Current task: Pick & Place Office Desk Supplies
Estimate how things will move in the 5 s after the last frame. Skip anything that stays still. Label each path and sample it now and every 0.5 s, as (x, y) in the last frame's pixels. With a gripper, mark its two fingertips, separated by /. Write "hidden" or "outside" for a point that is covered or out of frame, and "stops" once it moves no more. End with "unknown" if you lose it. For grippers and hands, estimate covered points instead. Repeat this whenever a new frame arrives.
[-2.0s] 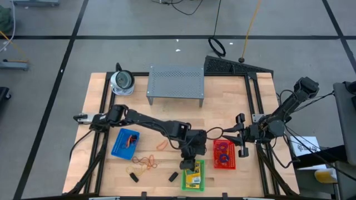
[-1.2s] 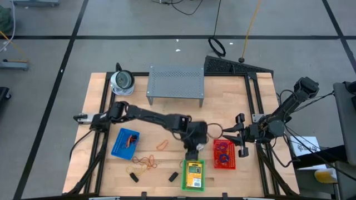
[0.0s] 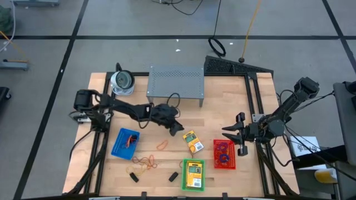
small yellow crayon box: (193, 142) (193, 142) (193, 142) (195, 144) (196, 146) (197, 149) (192, 145) (186, 141) (182, 142) stops
robot's left gripper: (183, 126)/(184, 129) (179, 127)/(181, 129) (185, 132)/(188, 134) (188, 135)/(190, 137) (189, 139)/(190, 139) (191, 143)/(191, 143) (196, 144)/(196, 144) (191, 147)/(191, 147) (182, 138)/(182, 139) (182, 138)/(182, 140) (197, 140)/(197, 143)

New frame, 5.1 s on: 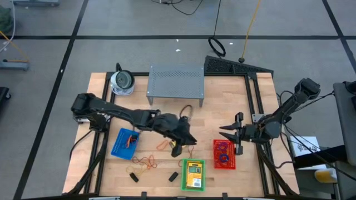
robot's left gripper: (197, 141)/(197, 144) (173, 134)/(173, 137) (157, 137)/(156, 139) (156, 135)/(156, 138) (158, 130)/(157, 132) (157, 133)/(157, 135) (159, 145)/(159, 145) (165, 153)/(165, 153) (170, 155)/(170, 155) (169, 153)/(169, 153) (171, 149)/(171, 149)
robot's right gripper: (219, 132)/(219, 128) (211, 135)/(210, 131) (191, 137)/(191, 133) (189, 136)/(188, 132) (192, 144)/(191, 140) (194, 144)/(193, 141) (193, 137)/(193, 134) (193, 137)/(193, 133) (196, 135)/(195, 132) stops

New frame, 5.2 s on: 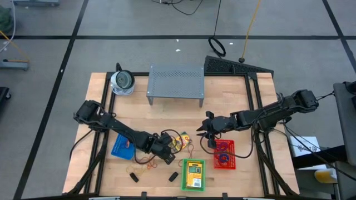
robot's right gripper: (197, 134)/(196, 131) (197, 133)/(197, 130) (196, 130)/(197, 127) (194, 130)/(194, 127) (191, 132)/(192, 129) (189, 133)/(190, 130) (190, 132)/(190, 129) (190, 131)/(190, 131) (187, 136)/(187, 136) (186, 138)/(186, 138) (180, 140)/(180, 140)

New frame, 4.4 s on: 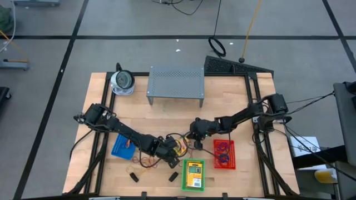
robot's left gripper: (175, 153)/(175, 153) (176, 152)/(176, 152) (181, 147)/(181, 147) (182, 149)/(183, 150) (183, 142)/(185, 149) (177, 140)/(178, 146) (169, 140)/(170, 141) (172, 139)/(172, 139) (178, 143)/(178, 143) (179, 142)/(179, 142) (181, 141)/(181, 141)
robot's right gripper: (186, 139)/(186, 139) (182, 140)/(182, 140) (180, 139)/(180, 139) (186, 133)/(186, 131) (195, 135)/(195, 129) (200, 136)/(200, 130) (200, 136)/(201, 131) (198, 135)/(200, 131) (197, 135)/(198, 131) (197, 135)/(199, 132) (196, 137)/(198, 135)

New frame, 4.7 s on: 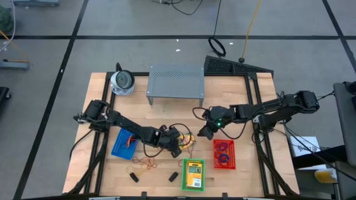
small yellow crayon box: (185, 142) (187, 142) (188, 142) (189, 143) (188, 142) (187, 142) (185, 141) (183, 140) (185, 146) (191, 157) (197, 168)
robot's left gripper: (179, 140)/(179, 140) (181, 141)/(181, 141) (181, 141)/(181, 141) (180, 142)/(180, 142) (178, 142)/(178, 142) (178, 142)/(178, 142) (179, 138)/(180, 139) (179, 134)/(181, 139) (164, 134)/(166, 139) (159, 135)/(161, 141) (160, 134)/(161, 140)
robot's right gripper: (197, 135)/(199, 132) (194, 140)/(196, 138) (193, 138)/(197, 136) (194, 138)/(197, 136) (194, 140)/(197, 138) (190, 140)/(192, 139) (190, 140)/(190, 140) (188, 141)/(188, 141) (194, 138)/(194, 138) (206, 157)/(205, 157) (203, 167)/(203, 167)

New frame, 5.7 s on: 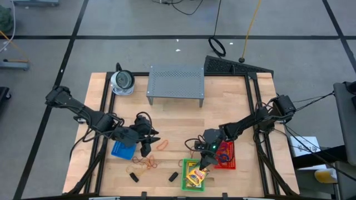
small yellow crayon box: (197, 175) (196, 174) (197, 174) (197, 176) (194, 175) (192, 174) stops
robot's right gripper: (199, 170)/(199, 170) (198, 170)/(198, 168) (200, 172)/(200, 170) (200, 173)/(199, 170) (196, 170)/(195, 168) (194, 170)/(193, 166) (193, 170)/(191, 166) (193, 172)/(190, 167) (191, 171)/(188, 165) (184, 165)/(181, 159) (179, 155)/(177, 149)

